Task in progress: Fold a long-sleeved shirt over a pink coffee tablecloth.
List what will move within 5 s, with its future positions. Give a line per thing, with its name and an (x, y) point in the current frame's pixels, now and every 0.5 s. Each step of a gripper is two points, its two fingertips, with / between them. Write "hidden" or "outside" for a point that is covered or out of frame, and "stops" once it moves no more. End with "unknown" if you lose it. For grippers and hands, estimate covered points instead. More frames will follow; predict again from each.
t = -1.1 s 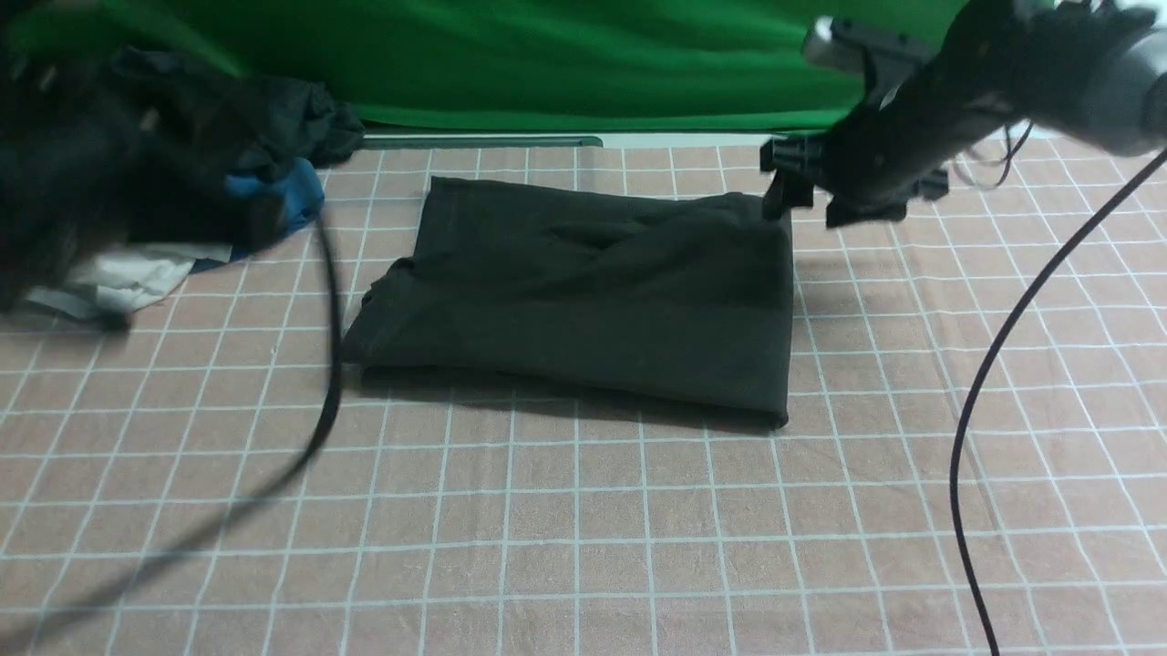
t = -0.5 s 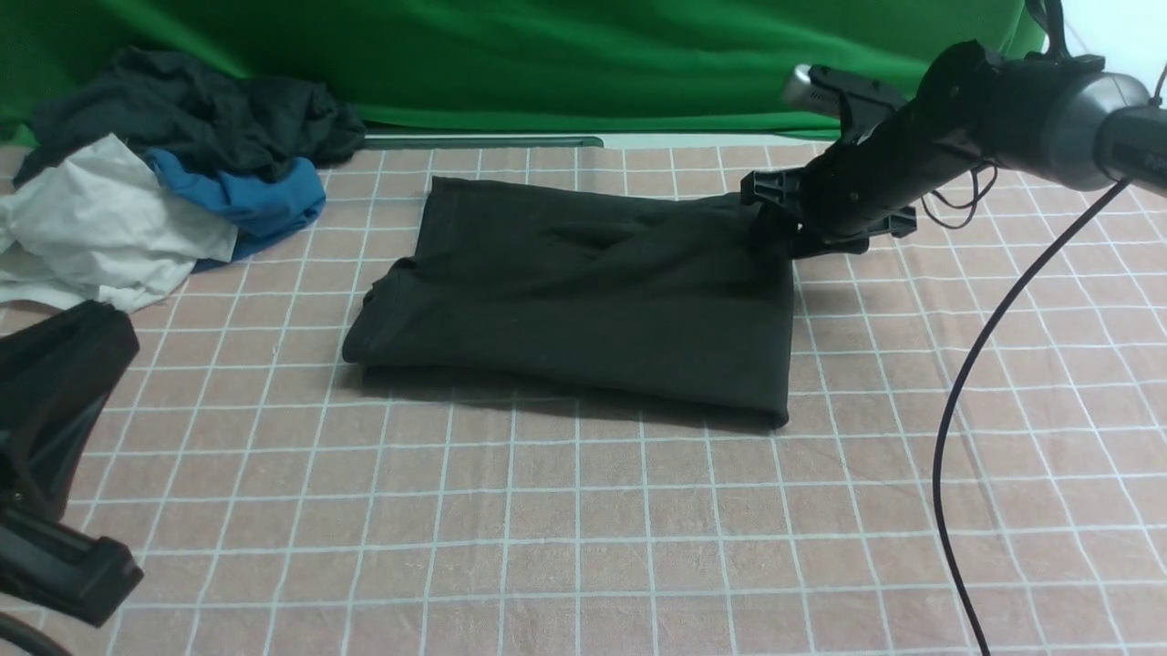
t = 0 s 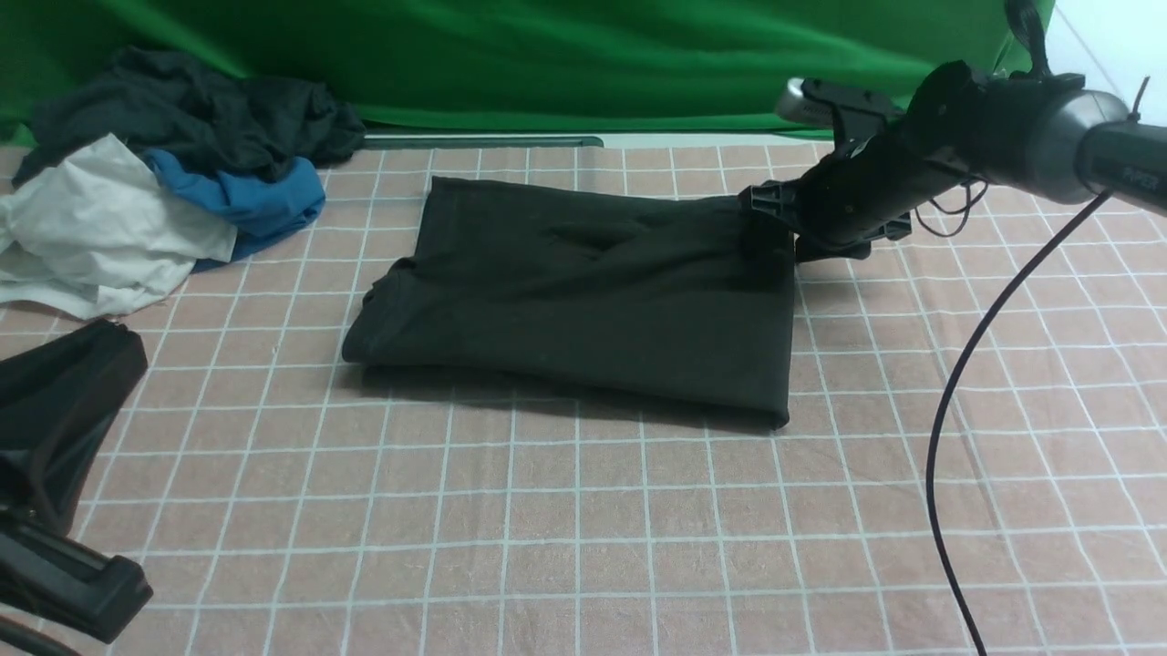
black long-sleeved shirt: (591, 297) (596, 272) stops
robot's left gripper: (119, 346)/(123, 348) (106, 333)/(110, 335) (99, 325)/(103, 327) (106, 354)/(110, 356) (88, 357)/(92, 359) stops
robot's right gripper: (739, 251)/(784, 256) (734, 185)/(744, 184) (750, 144)/(794, 135) (965, 212)/(998, 207) outside outside outside outside outside outside outside

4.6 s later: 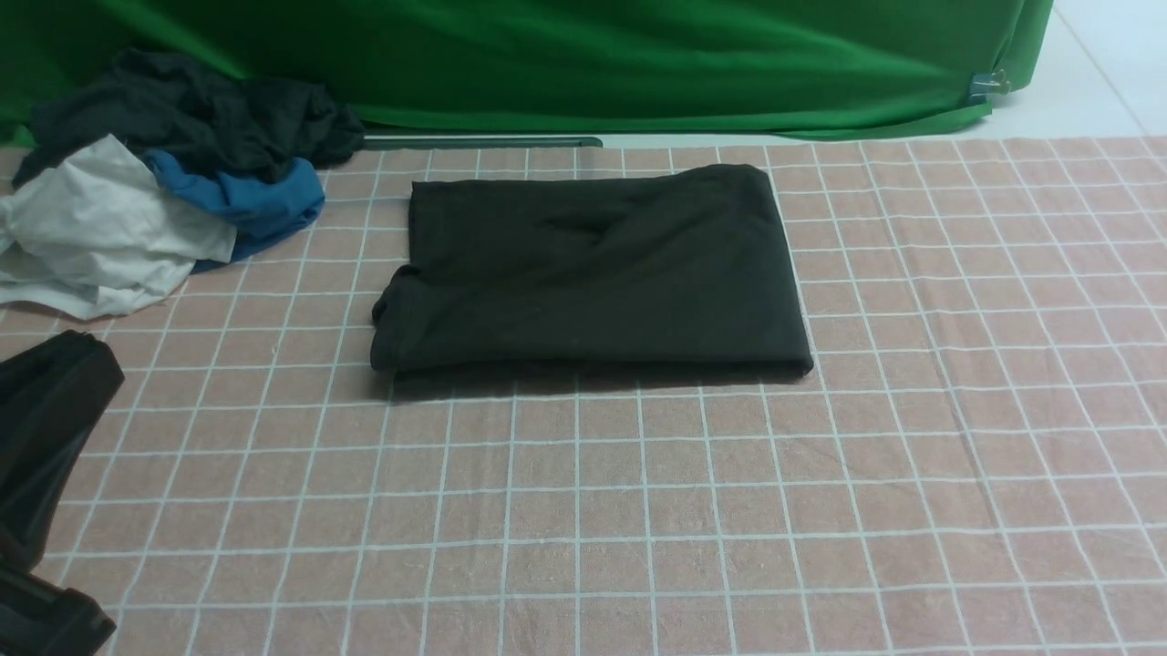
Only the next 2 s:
robot's left gripper: (89, 358)/(93, 359) (89, 358)/(93, 359) outside (70, 548)/(74, 549) (75, 554)/(79, 554)

